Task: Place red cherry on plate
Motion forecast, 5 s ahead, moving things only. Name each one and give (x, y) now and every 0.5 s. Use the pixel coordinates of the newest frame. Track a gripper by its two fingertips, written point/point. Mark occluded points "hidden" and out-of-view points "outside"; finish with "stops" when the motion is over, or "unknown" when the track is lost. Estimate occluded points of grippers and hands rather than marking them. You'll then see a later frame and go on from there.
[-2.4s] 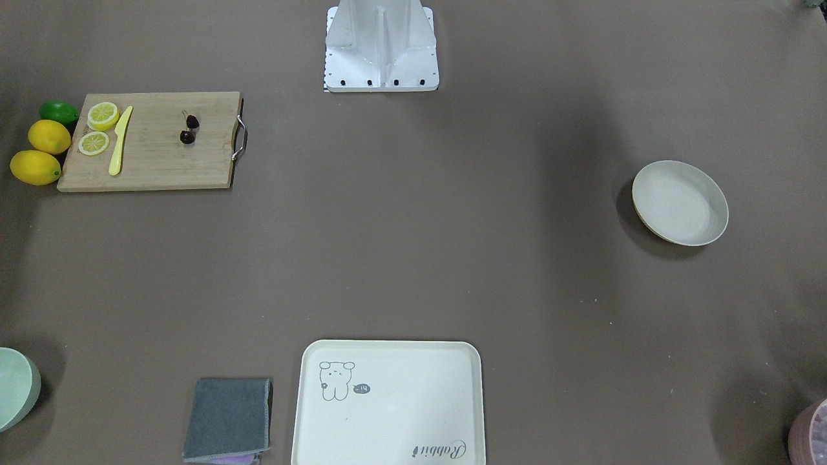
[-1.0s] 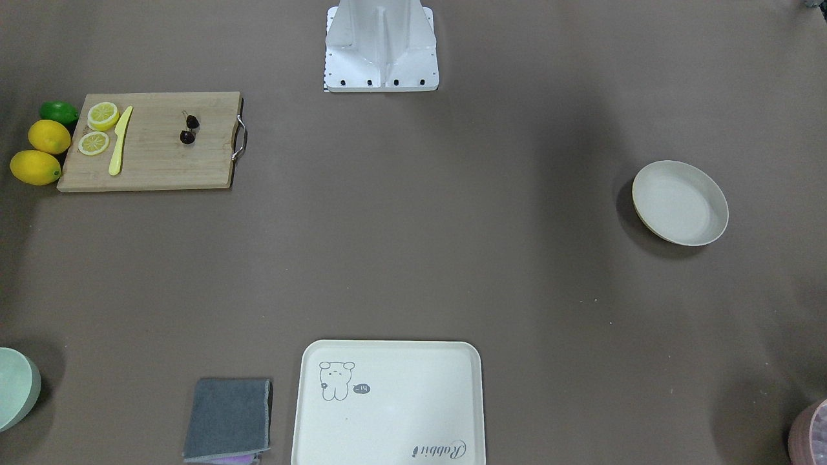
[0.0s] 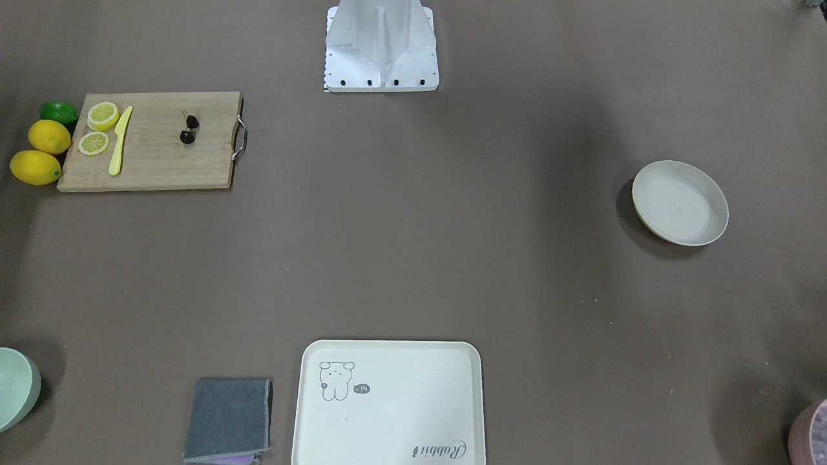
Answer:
round cream plate: (680, 203) (680, 203) (680, 203) (680, 203) (680, 203) (680, 203) (680, 203) (680, 204) (680, 205) (637, 239) (523, 229)
robot's left gripper: outside outside outside outside outside/(784, 207) (761, 227)/(723, 218) (736, 223)/(702, 214) (716, 216)/(713, 215) (737, 213)/(735, 212) (708, 239)/(706, 239) (550, 237)/(548, 237)

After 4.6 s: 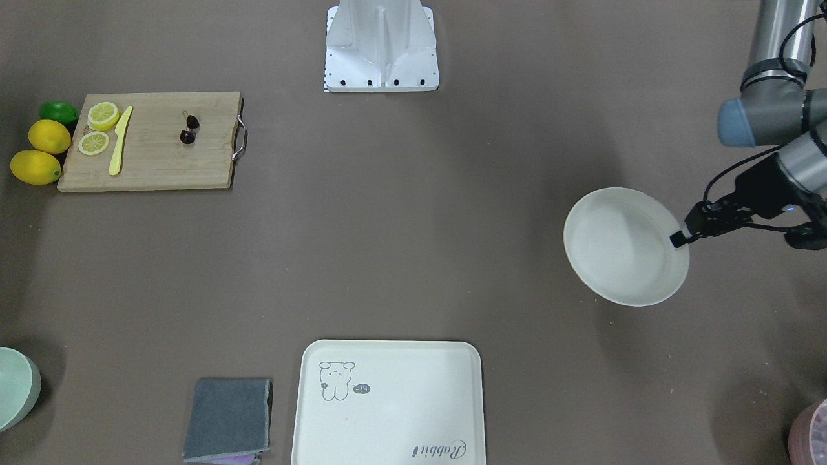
round cream plate: (627, 247) (494, 224) (388, 201) stops
robot's left gripper: (678, 243)/(677, 242) (518, 229)/(517, 229) (435, 192)/(433, 193) (429, 189)/(427, 189) (433, 189)/(424, 189) (480, 209)/(444, 210) (582, 245)/(535, 243) (637, 247)/(588, 243) (644, 246)/(596, 240) stops
robot's right gripper: outside outside outside outside outside (70, 169)/(16, 165) (185, 148)/(139, 144) (188, 129)/(146, 128) (191, 126)/(150, 126) (199, 120)/(160, 121) (187, 123)/(180, 123)

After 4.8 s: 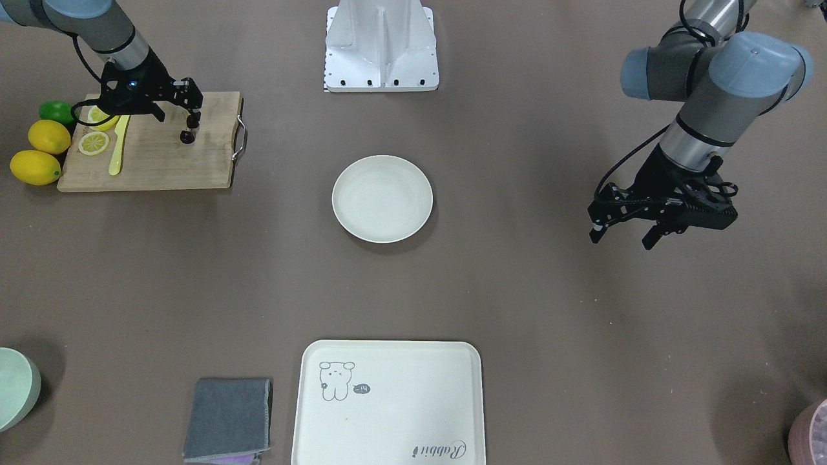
pair of dark red cherries: (189, 129) (184, 130) (210, 140) (259, 156) (299, 166) (336, 175) (374, 184) stops
robot's left gripper: (643, 246)/(595, 239) (644, 244)/(595, 238) (647, 244)/(598, 238) (705, 245)/(653, 235) (771, 230)/(718, 219) (788, 219)/(736, 208) (791, 213)/(740, 203) (806, 211)/(754, 201) outside/(823, 184) outside outside
robot's right gripper: (196, 121)/(170, 122) (181, 125)/(179, 125) (181, 125)/(180, 126) (245, 148)/(243, 148) (339, 171)/(338, 171) (368, 177)/(367, 177) (384, 177)/(362, 179) (322, 198)/(271, 200) (121, 225)/(59, 233) outside outside

